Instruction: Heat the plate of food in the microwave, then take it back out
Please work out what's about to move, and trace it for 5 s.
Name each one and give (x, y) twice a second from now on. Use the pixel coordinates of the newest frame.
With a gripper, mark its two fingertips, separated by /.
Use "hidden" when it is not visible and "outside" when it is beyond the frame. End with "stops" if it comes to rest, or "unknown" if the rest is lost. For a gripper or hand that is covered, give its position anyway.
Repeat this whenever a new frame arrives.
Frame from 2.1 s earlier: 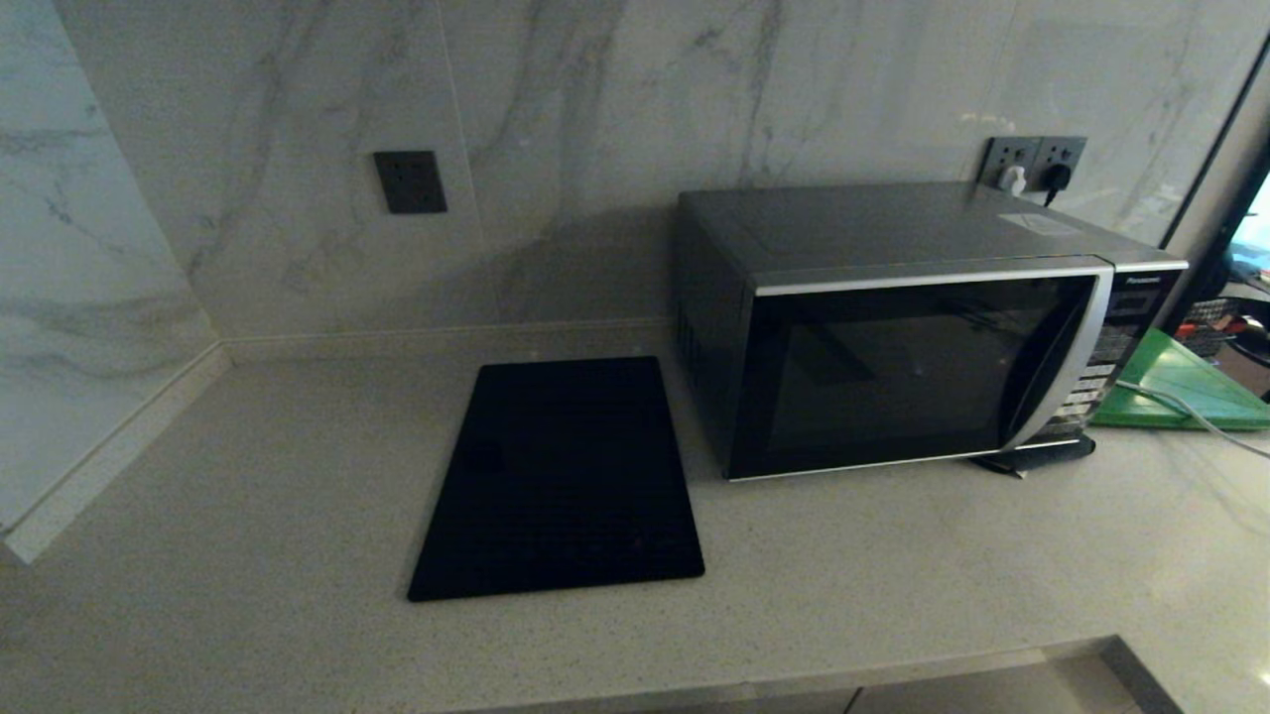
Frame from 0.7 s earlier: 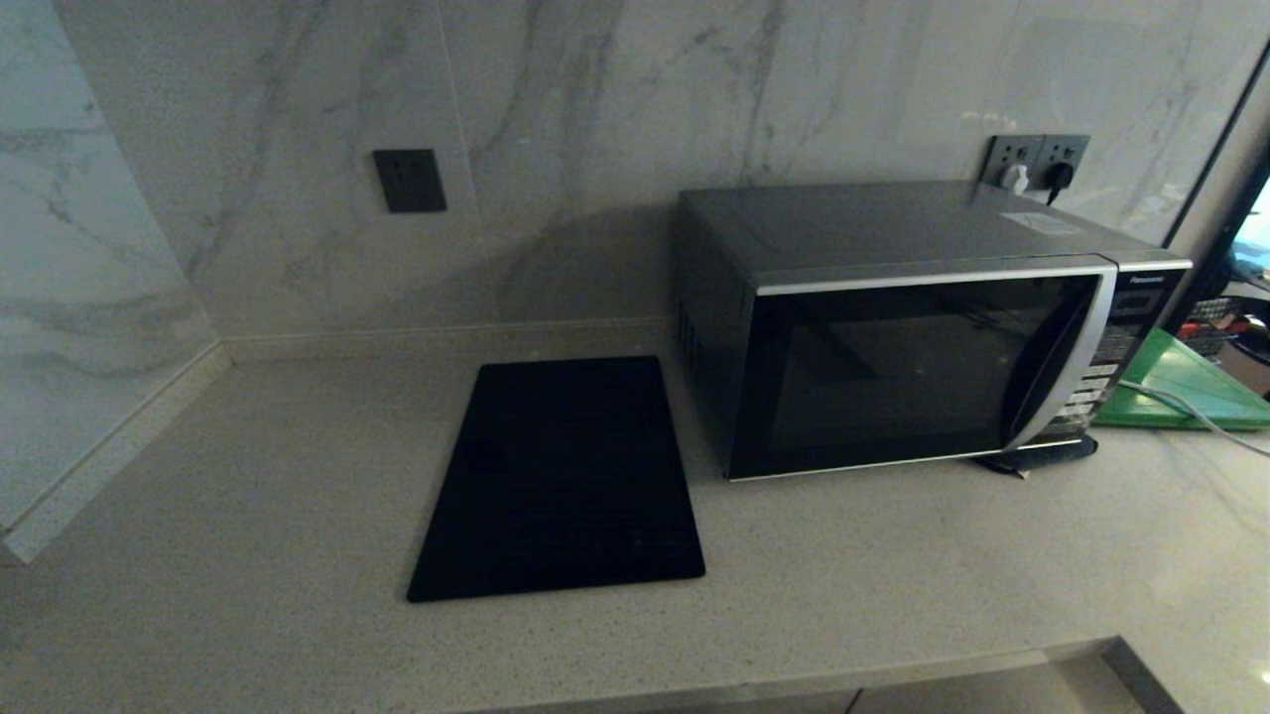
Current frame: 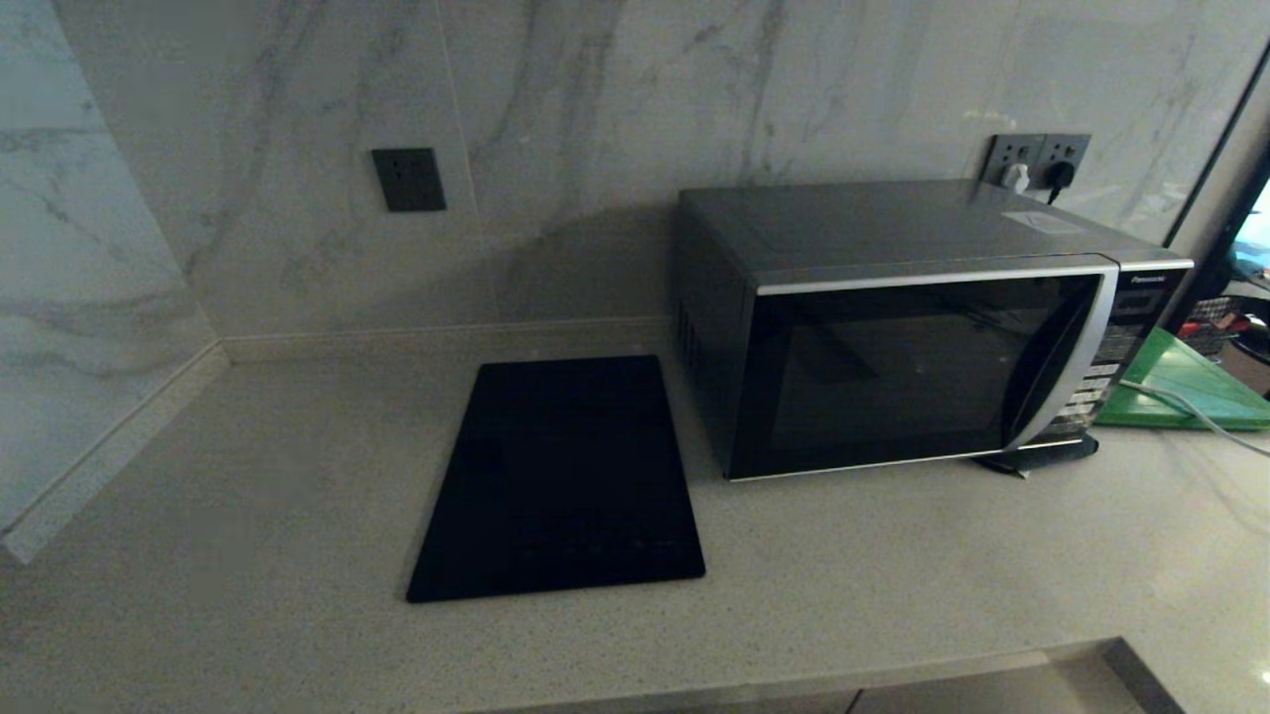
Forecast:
robot's right gripper: outside outside outside outside (1106, 339)/(1258, 328) (1085, 356)/(1222, 369) (1066, 364)/(1189, 395) (1032, 379)/(1142, 406) (1023, 380)/(1127, 406) (1035, 369)/(1134, 394) (1046, 384)/(1148, 409)

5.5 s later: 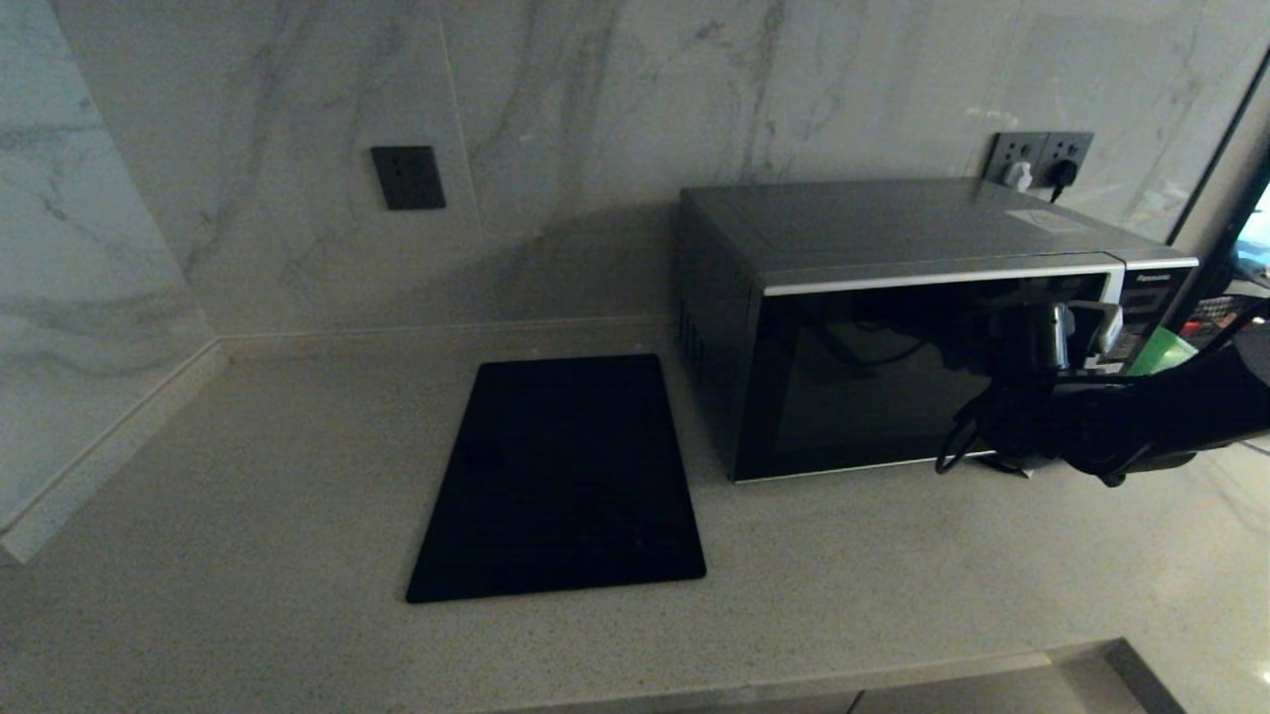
robot's right gripper: (1050, 392)/(1155, 417) (1056, 378)/(1159, 404) (1059, 382)/(1160, 408) (1060, 380)/(1161, 407) (1062, 378)/(1165, 405) (1083, 382)/(1140, 397) (1100, 391)/(1122, 397) (1109, 398)/(1132, 404) (1101, 394)/(1129, 400) (1073, 384)/(1155, 402) (1075, 320)/(1190, 350)

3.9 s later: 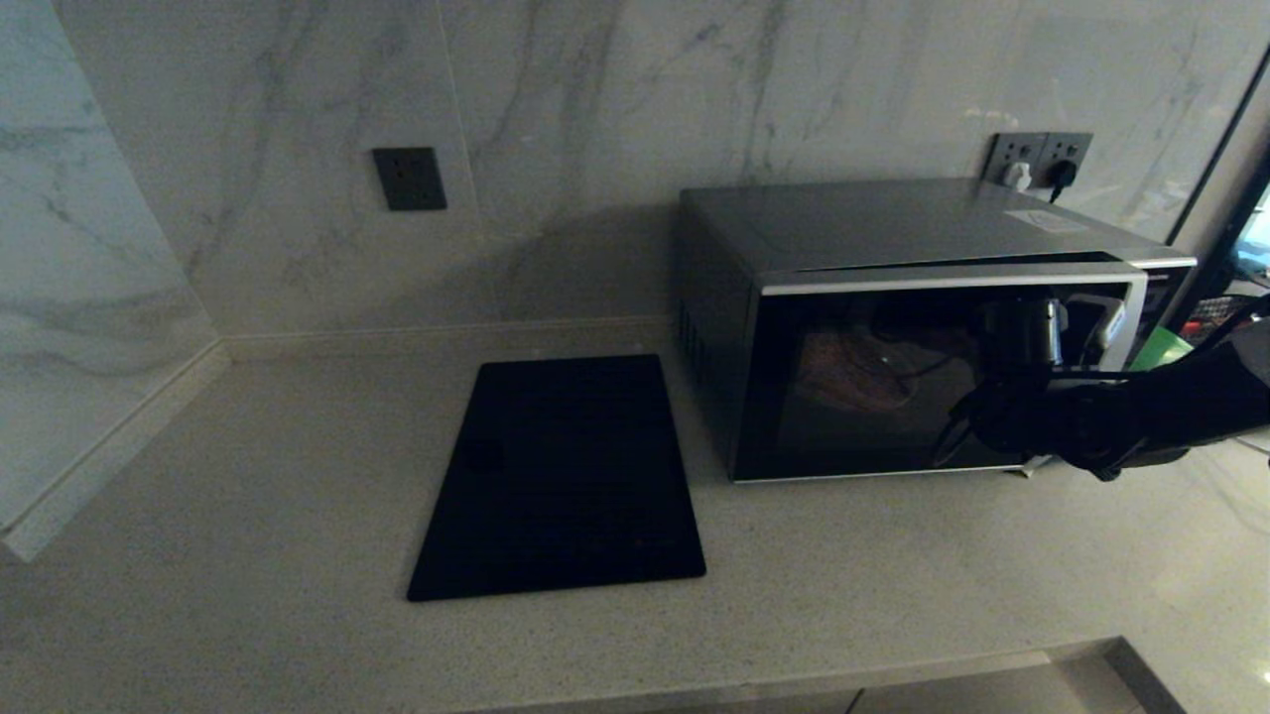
robot's right gripper: (1103, 396)/(1125, 402) (1080, 386)/(1153, 403) (1056, 348)/(1160, 375) (1231, 254)/outside outside outside (1253, 164)/outside (1200, 203)/(1203, 204) (1114, 229)/(1117, 230) (1085, 240)/(1087, 241) (1083, 261)/(1085, 262)

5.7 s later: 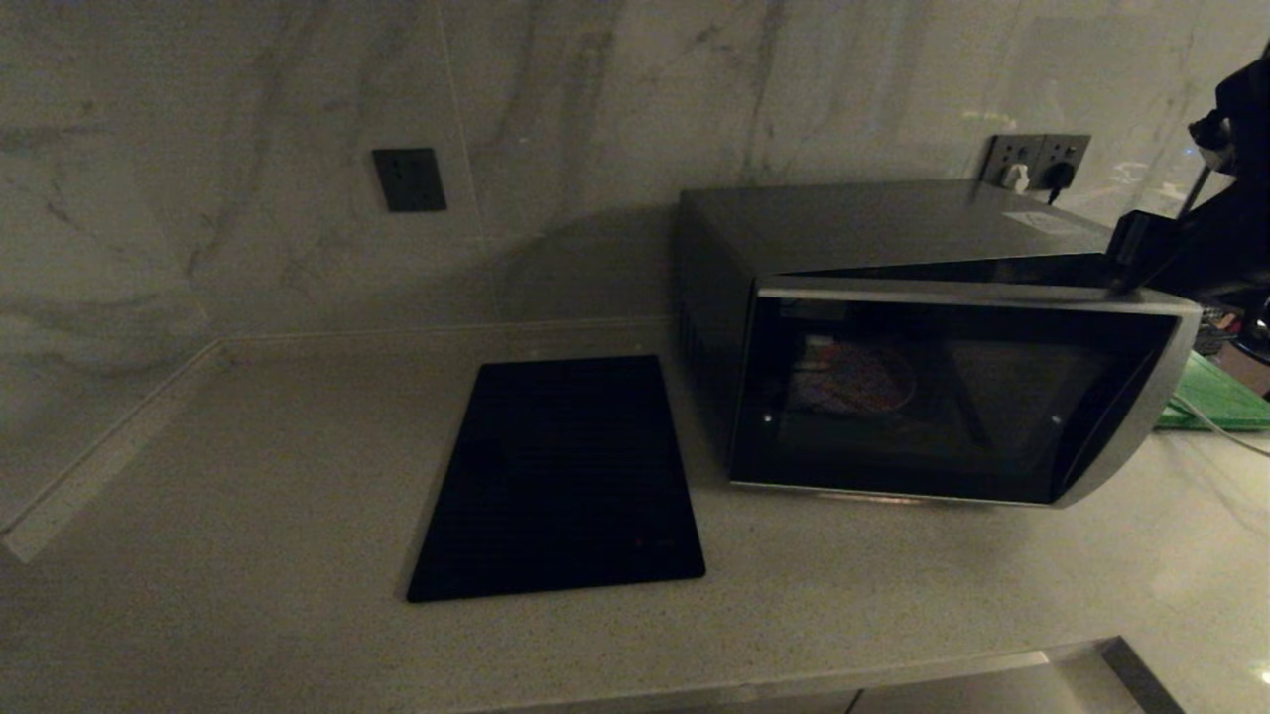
microwave door: (943, 395) (959, 413) (974, 433) (981, 457) (970, 480) (954, 502) (921, 518) (881, 531) (855, 539) stops
robot's right gripper: (1119, 295)/(1122, 296) (1147, 318)/(1150, 318) (1150, 340)/(1153, 341) (1155, 363)/(1159, 364) (1144, 403)/(1148, 403) (1105, 422)/(1108, 422) (1044, 444)/(1047, 444) (981, 410)/(984, 410) (1008, 420)/(1012, 421) (1086, 372)/(1089, 373) (1049, 370)/(1105, 403)

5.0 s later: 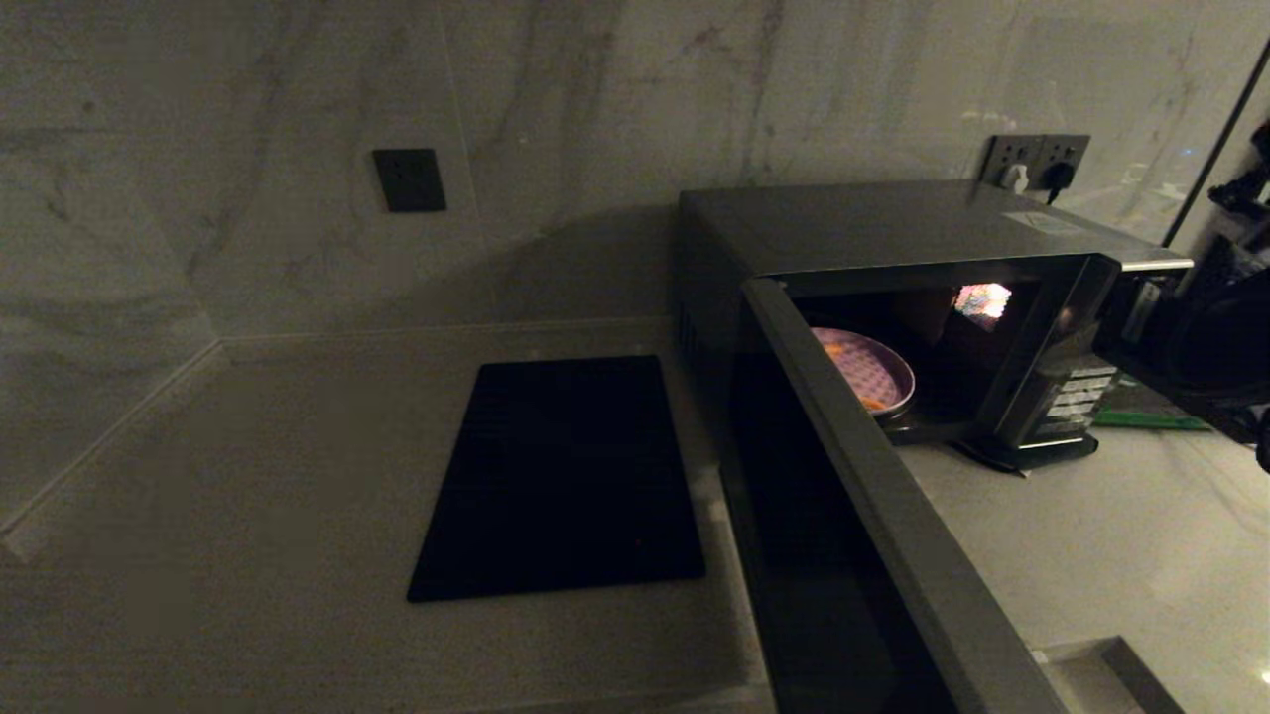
microwave door: (855, 539) (853, 539) (851, 539) (851, 539) (851, 539) (851, 539) (846, 540) (833, 542) stops
robot's right gripper: (1049, 370)/(1105, 403) (978, 359)/(1047, 419) (947, 355)/(1004, 425) (913, 368)/(961, 435) (886, 384)/(931, 447) (880, 398)/(925, 459) (874, 395)/(918, 456) (868, 392)/(910, 452) (872, 410)/(916, 471) (881, 416)/(928, 479) (889, 423)/(939, 487)

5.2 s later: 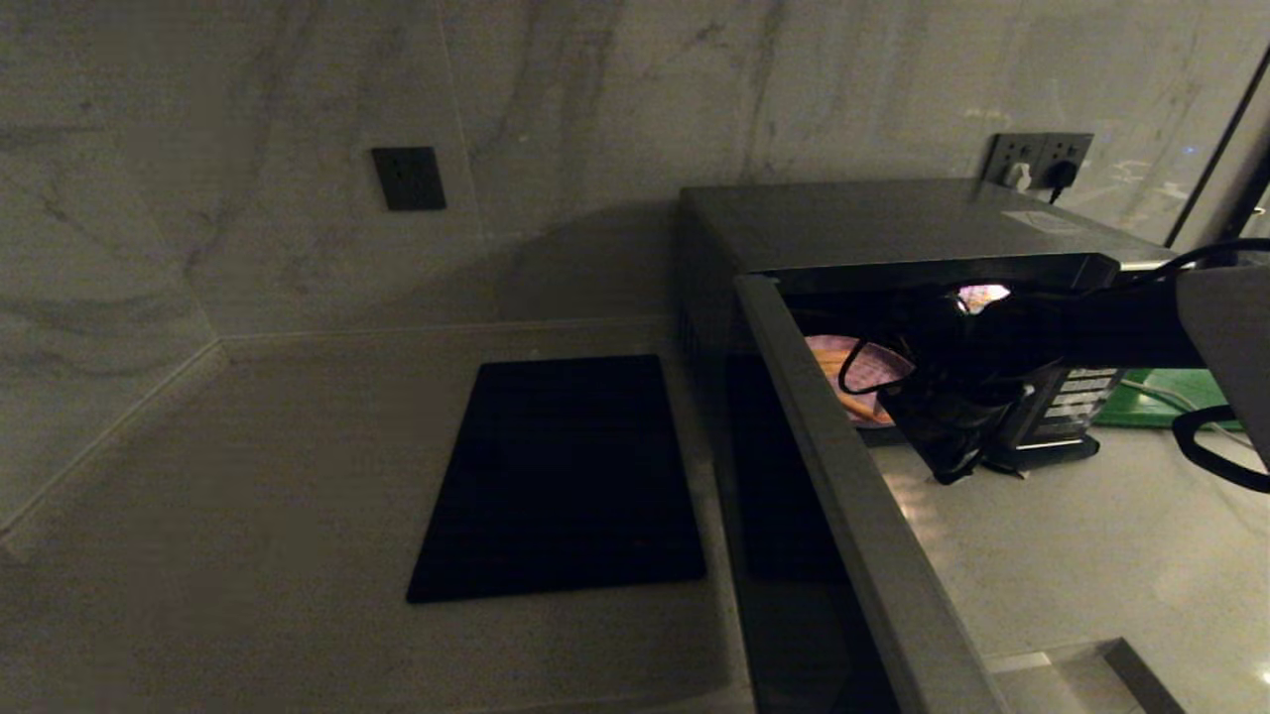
purple plate of food: (851, 381) (850, 381) (848, 381) (849, 381) (852, 381) (855, 381) (858, 379) (864, 377) (880, 384) (918, 415) (977, 454)
robot's right gripper: (889, 420)/(939, 484) (886, 406)/(934, 470) (883, 411)/(930, 474) (882, 414)/(930, 477) (892, 417)/(920, 454) (910, 419)/(911, 420) (910, 418)/(911, 420) (923, 412)/(925, 413) (950, 421)/(951, 423) (1008, 465)/(1009, 467) (1088, 521)/(1090, 524)

